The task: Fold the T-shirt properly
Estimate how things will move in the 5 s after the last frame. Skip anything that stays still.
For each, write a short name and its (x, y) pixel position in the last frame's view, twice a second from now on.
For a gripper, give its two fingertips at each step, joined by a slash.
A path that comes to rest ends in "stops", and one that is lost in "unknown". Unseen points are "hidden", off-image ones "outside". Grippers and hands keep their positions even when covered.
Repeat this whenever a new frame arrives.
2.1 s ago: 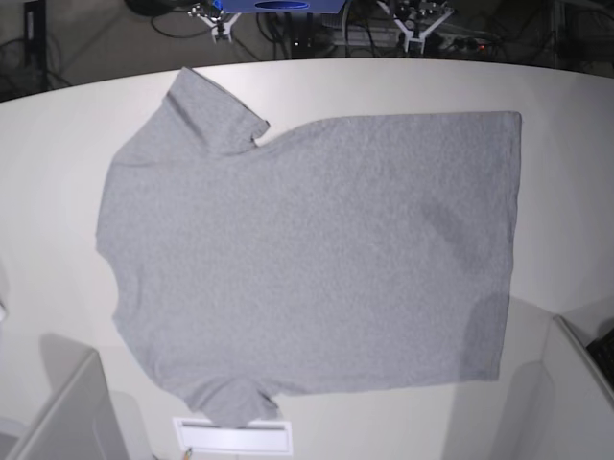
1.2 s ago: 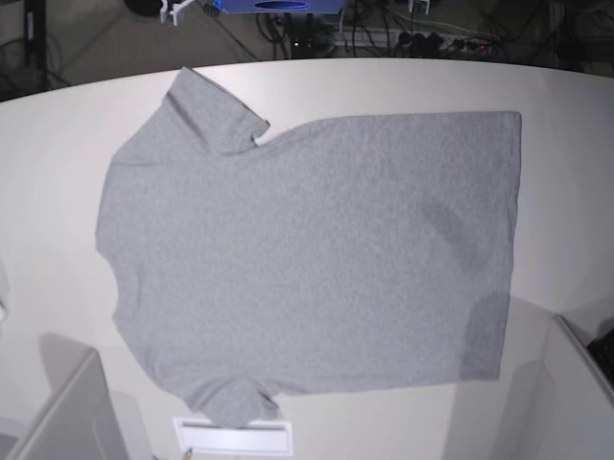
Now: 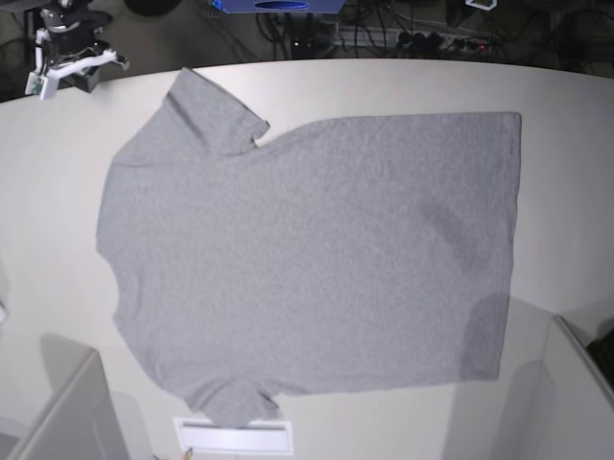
grey T-shirt: (308, 252) (308, 252) (308, 252) (308, 252) (308, 252) (308, 252) (308, 251) (310, 239) (306, 250) (310, 242) (313, 234)
robot's left gripper: (452, 25)/(452, 25) (524, 52)/(505, 54) (555, 74)/(533, 81) (559, 81)/(539, 90) (533, 104)/(514, 112) (516, 131)/(498, 140) (505, 127)/(504, 127) (520, 120)/(519, 120) (502, 161)/(501, 161) (521, 151)/(519, 152) (530, 118)/(528, 119)
robot's right gripper: (84, 93)/(84, 93) (115, 133)/(96, 118) (142, 129)/(125, 112) (172, 131)/(155, 116) (174, 131)/(174, 130) (174, 131)/(174, 130) (165, 132)/(165, 132) (150, 132)/(150, 131) (142, 184)/(142, 184) (146, 159)/(146, 159) (164, 127)/(163, 127)

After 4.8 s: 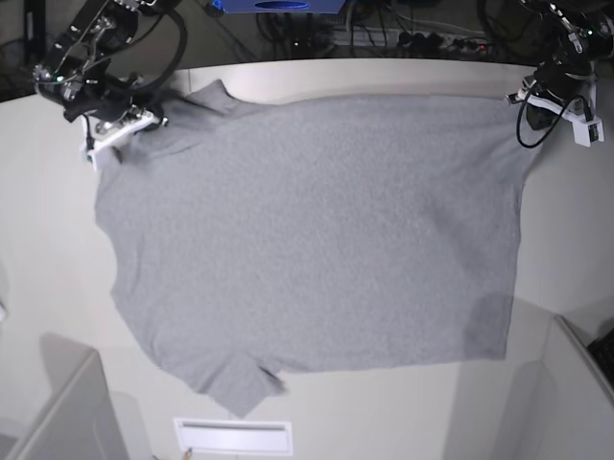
grey T-shirt: (312, 237) (314, 232) (313, 243) (312, 255) (312, 262) (312, 268) (312, 273) (313, 278) (313, 282) stops
robot's left gripper: (533, 125)/(532, 125) (531, 127)/(530, 128) (535, 175)/(534, 176) (520, 195)/(519, 195) (516, 199)/(515, 200) (515, 208)/(514, 208) (514, 209)/(513, 210) (512, 228)/(510, 229) (519, 226)/(518, 227) (504, 238)/(503, 239) (519, 251)/(492, 267)
robot's right gripper: (151, 132)/(151, 131) (164, 126)/(163, 126) (165, 168)/(165, 168) (173, 202)/(173, 201) (170, 216)/(170, 216) (186, 246)/(185, 246) (177, 263)/(177, 263) (184, 273)/(183, 272) (203, 287)/(203, 287) (190, 267)/(190, 267) (157, 285)/(145, 276)

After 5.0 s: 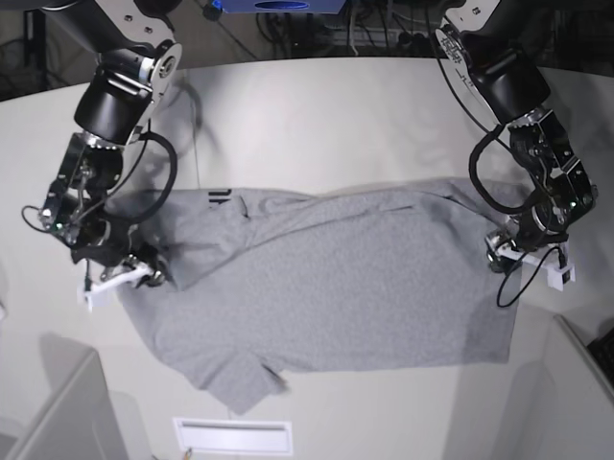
robot's left gripper: (519, 251)/(492, 267) (557, 190)/(528, 220) (543, 167)/(518, 198) (543, 165)/(518, 196) (543, 164)/(517, 195) (536, 178)/(515, 211) (526, 186)/(503, 216) (523, 186)/(505, 211) stops
robot's right gripper: (157, 285)/(145, 276) (100, 237)/(90, 225) (99, 192)/(92, 179) (122, 206)/(116, 185) (122, 223)/(118, 202) stops

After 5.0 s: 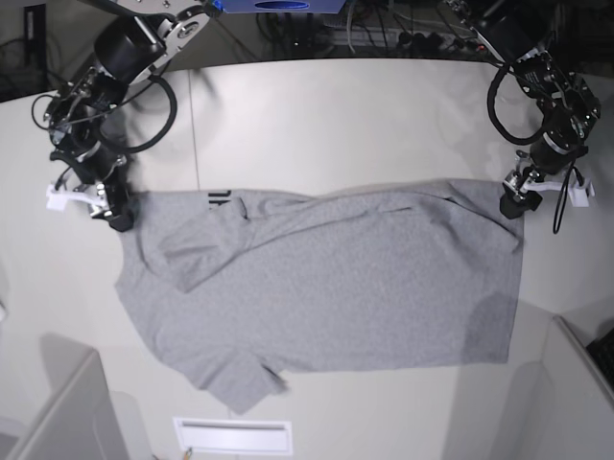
grey T-shirt: (313, 284) (313, 284) (313, 284) (313, 284) (309, 291) (305, 299) (306, 292) (314, 257) (317, 224) (314, 204) (319, 184)
robot's left gripper: (522, 186)/(504, 210) (522, 186)/(505, 210) (515, 186)/(505, 200) (504, 190)/(503, 191) (507, 182)/(506, 183) (525, 226)/(524, 226) (537, 264)/(536, 265) (530, 159)/(529, 160) (524, 121)/(523, 121) (529, 119)/(528, 120) (540, 97)/(539, 98)
robot's right gripper: (121, 221)/(117, 200) (121, 221)/(117, 200) (121, 221)/(117, 200) (120, 214)/(117, 198) (117, 196)/(117, 195) (79, 237)/(78, 236) (60, 296)/(59, 295) (101, 182)/(101, 181) (96, 156)/(95, 155) (96, 134)/(95, 133) (102, 114)/(102, 112)

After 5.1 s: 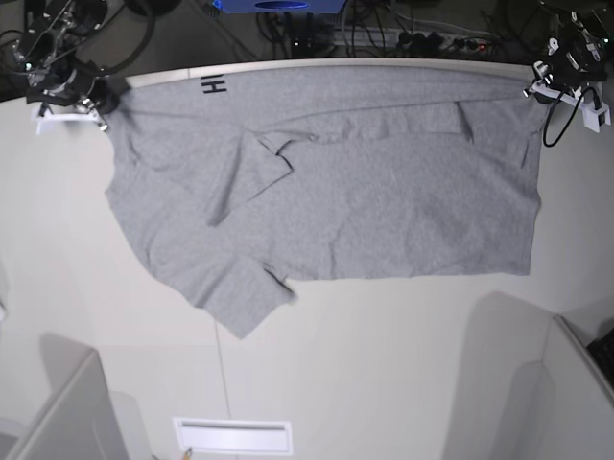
robot's left gripper: (540, 98)/(539, 98) (539, 97)/(538, 98) (547, 92)/(533, 100) (607, 85)/(583, 109) (591, 119)/(591, 119) (572, 131)/(572, 131) (572, 126)/(572, 126) (571, 126)/(571, 127) (572, 136)/(572, 136) (573, 205)/(540, 220) (548, 249)/(514, 263)
robot's right gripper: (103, 113)/(103, 112) (98, 106)/(97, 105) (100, 114)/(91, 95) (76, 133)/(65, 109) (108, 182)/(92, 160) (138, 258)/(119, 239) (155, 306)/(132, 294) (175, 286)/(150, 282) (165, 282)/(161, 282) stops

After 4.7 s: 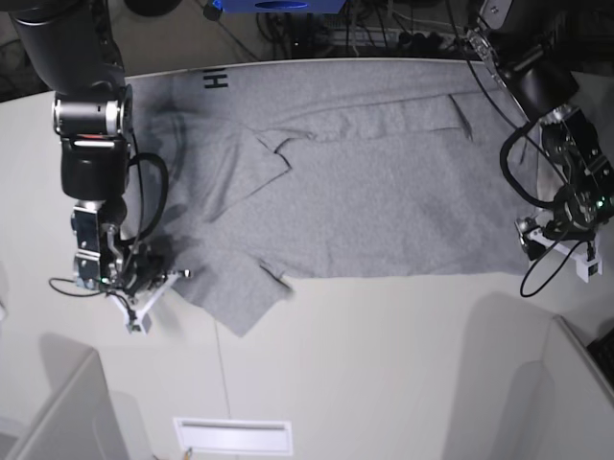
grey T-shirt: (319, 176) (319, 176) (319, 176) (319, 176) (319, 176) (319, 175) (320, 166) (322, 154) (322, 139) (320, 129) (319, 126)
robot's left gripper: (564, 226)/(525, 244) (548, 253)/(515, 268) (529, 271)/(495, 282) (510, 269)/(508, 269) (516, 277)/(514, 277) (524, 269)/(522, 269) (537, 262)/(535, 262) (547, 228)/(545, 228) (554, 194)/(552, 194) (546, 152)/(544, 152) (543, 133)/(541, 132)
robot's right gripper: (165, 282)/(164, 282) (164, 282)/(164, 282) (165, 282)/(164, 282) (165, 284)/(164, 284) (163, 290)/(163, 290) (149, 283)/(148, 283) (130, 278)/(130, 278) (124, 253)/(124, 253) (112, 210)/(112, 210) (116, 172)/(116, 172) (121, 150)/(121, 150)

